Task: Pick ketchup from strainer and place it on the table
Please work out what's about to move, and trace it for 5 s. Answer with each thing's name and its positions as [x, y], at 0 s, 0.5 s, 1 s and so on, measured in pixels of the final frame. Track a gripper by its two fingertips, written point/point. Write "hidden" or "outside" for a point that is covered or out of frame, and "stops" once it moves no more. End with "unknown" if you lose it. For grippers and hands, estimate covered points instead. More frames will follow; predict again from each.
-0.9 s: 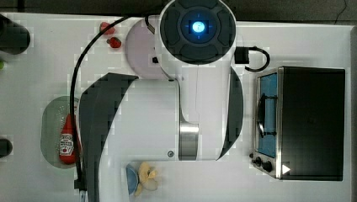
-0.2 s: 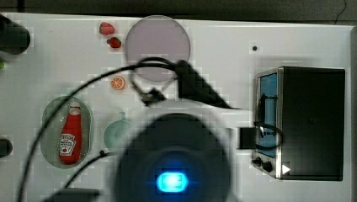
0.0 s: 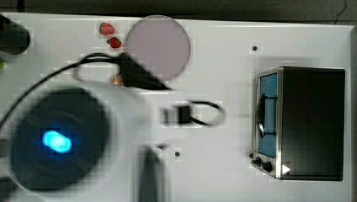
red ketchup bottle: hidden [70, 136] [70, 136] [70, 136] [70, 136] [71, 136] [60, 138] [40, 142] [59, 119] [90, 87] hidden
gripper: [159, 127]/[126, 100] [86, 128]/[53, 119] [47, 141]/[14, 139] [71, 143]/[44, 145] [83, 138]/[59, 137] [80, 137]/[58, 136] [74, 140]/[57, 138] [46, 151]/[27, 147] [43, 139]/[21, 136] [94, 101]/[72, 95] [164, 92]/[143, 86]

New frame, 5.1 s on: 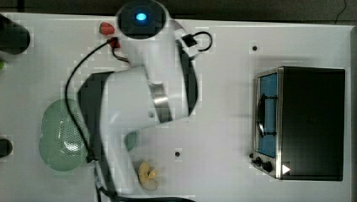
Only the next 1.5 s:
gripper: [174, 91]/[153, 86] [191, 96]/[173, 92] [196, 122]/[178, 117] [199, 119]/[175, 113]

